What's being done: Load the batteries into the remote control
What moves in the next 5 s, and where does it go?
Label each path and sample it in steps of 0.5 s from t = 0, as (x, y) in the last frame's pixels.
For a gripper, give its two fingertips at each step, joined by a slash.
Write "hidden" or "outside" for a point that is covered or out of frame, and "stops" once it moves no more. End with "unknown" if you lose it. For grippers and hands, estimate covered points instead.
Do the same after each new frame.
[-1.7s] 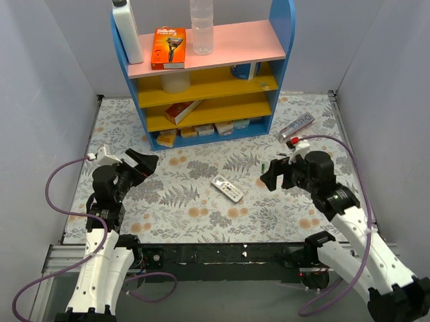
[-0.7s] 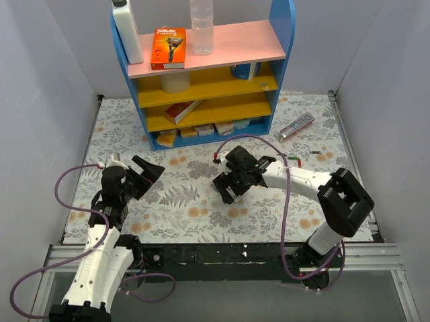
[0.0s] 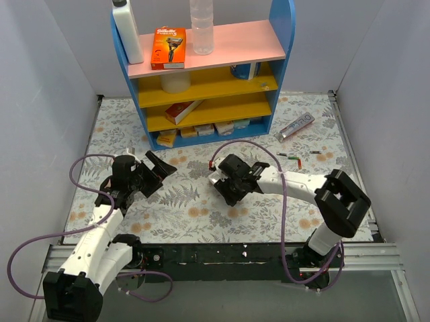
white and grey remote control: (223, 187) (205, 184) (200, 182) (200, 176) (200, 172) (203, 175) (207, 177) (212, 173) stops
robot's left gripper: (162, 183)/(175, 168) (187, 165)/(199, 160) (193, 165)/(201, 165) (199, 164)/(201, 164) (193, 161)/(200, 156) (196, 168)/(205, 161) (200, 169)/(209, 163) (190, 159)/(205, 153) (203, 154)/(212, 156) (210, 155)/(213, 157) (210, 156)/(213, 157)
robot's right gripper: (228, 202)/(236, 194) (205, 199)/(211, 191) (205, 199)/(207, 193) (204, 199)/(205, 193) (205, 190)/(212, 179) (203, 183)/(213, 172) (209, 180)/(210, 180) (214, 175)/(214, 175) stops

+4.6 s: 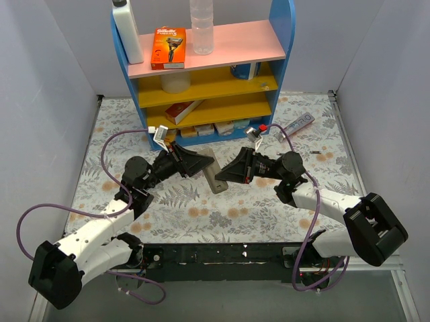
white and grey remote control: (212, 171) (210, 170) (205, 168) (206, 172) (210, 171) (210, 170) (211, 170) (211, 171) (208, 174) (206, 178) (206, 181)
grey battery cover: (214, 177) (212, 176) (209, 173) (210, 176) (212, 176) (213, 175) (214, 175) (214, 177) (211, 180) (209, 182) (210, 185)
robot's left gripper: (211, 156)/(213, 157) (208, 155)/(210, 154) (200, 158)/(202, 156) (203, 159)/(206, 157) (208, 159)/(210, 156) (209, 157)/(212, 155) (210, 157)/(212, 155) (210, 158)/(213, 156) (207, 162)/(210, 160) (203, 168)/(206, 165) (205, 170)/(208, 168)
robot's right gripper: (215, 175)/(215, 174) (215, 177)/(216, 171) (228, 165)/(237, 145) (222, 182)/(225, 159) (219, 183)/(221, 161) (219, 183)/(221, 161) (219, 181)/(221, 159) (218, 183)/(220, 162) (215, 184)/(217, 167) (213, 187)/(215, 173) (214, 189)/(216, 176)

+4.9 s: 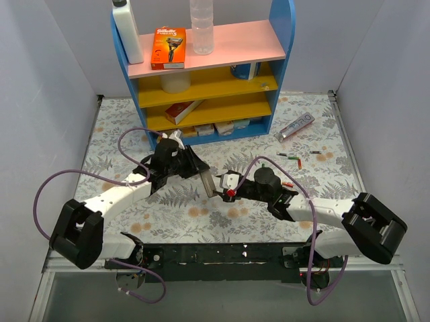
white and grey remote control: (207, 180) (203, 184) (201, 191) (201, 188) (199, 185) (195, 183) (195, 185) (198, 192) (200, 196) stops
grey battery cover: (210, 184) (211, 186) (215, 188) (219, 195) (221, 199) stops
robot's left gripper: (205, 169)/(208, 168) (201, 172)/(205, 170) (198, 181)/(201, 179) (198, 178)/(202, 176) (194, 169)/(198, 167) (189, 170)/(192, 168) (190, 172)/(192, 171) (196, 180)/(198, 180) (199, 182)/(201, 182) stops
robot's right gripper: (214, 189)/(216, 176) (214, 189)/(217, 176) (219, 189)/(222, 177) (223, 194)/(228, 183) (227, 206)/(231, 191) (226, 205)/(232, 189) (231, 187)/(248, 174) (256, 168)/(268, 167) (258, 163)/(265, 164) (260, 167)/(266, 168) (261, 165)/(265, 166)

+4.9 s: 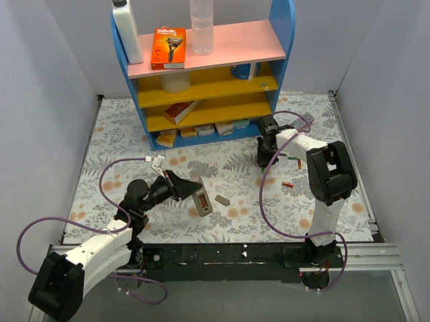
white and grey remote control: (201, 197) (202, 197) (206, 185) (209, 176) (209, 174) (208, 173) (208, 172) (207, 170) (206, 169) stops
green battery: (263, 168) (262, 169) (239, 158) (222, 161) (216, 168) (210, 174) (209, 174) (208, 174) stops
robot's left gripper: (199, 183)/(201, 184) (200, 183)/(202, 184) (205, 170)/(207, 170) (206, 162)/(208, 162) (206, 161)/(207, 160) (205, 159)/(206, 159) (204, 158)/(206, 157) (204, 156)/(206, 156) stops
robot's right gripper: (261, 165)/(265, 166) (262, 165)/(262, 165) (238, 152)/(238, 152) (220, 154)/(220, 154) (209, 165)/(209, 165) (209, 168)/(209, 168) (208, 169)/(208, 169) (209, 167)/(209, 167) (208, 168)/(208, 168) (209, 166)/(209, 166) (209, 166)/(211, 165)

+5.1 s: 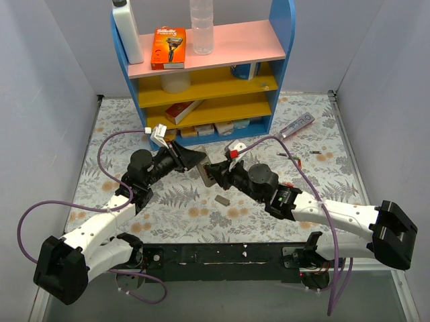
robot's right gripper: (209, 167)/(211, 165) (209, 170)/(212, 167) (208, 175)/(214, 169) (207, 177)/(217, 168) (206, 167)/(216, 161) (206, 159)/(217, 155) (206, 158)/(215, 156) (205, 161)/(214, 158) (205, 163)/(213, 160) (205, 162)/(211, 159) (207, 164)/(208, 164)

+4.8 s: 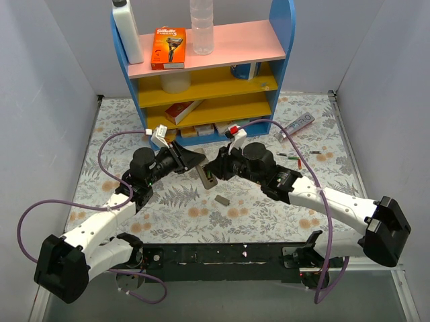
white and grey remote control: (205, 169) (205, 169) (206, 169) (206, 169) (205, 169) (204, 168) (202, 165) (201, 163) (202, 171) (202, 179) (201, 186)
green battery: (208, 174) (209, 174) (209, 174) (209, 174) (209, 173) (208, 172) (205, 169) (203, 166) (205, 174) (207, 180) (215, 185)
robot's left gripper: (202, 156)/(204, 155) (202, 157)/(205, 156) (202, 156)/(205, 155) (202, 155)/(204, 154) (202, 155)/(204, 154) (201, 155)/(203, 154) (197, 151)/(199, 151) (196, 152)/(199, 151) (198, 154)/(200, 154) (200, 167)/(204, 165) (200, 174)/(205, 173)
robot's right gripper: (206, 165)/(208, 164) (206, 166)/(206, 165) (204, 165)/(205, 165) (207, 167)/(207, 166) (207, 166)/(208, 165) (206, 167)/(208, 165) (207, 172)/(211, 169) (208, 179)/(215, 173) (216, 171)/(223, 167) (234, 183)/(242, 182) (228, 192)/(237, 191)

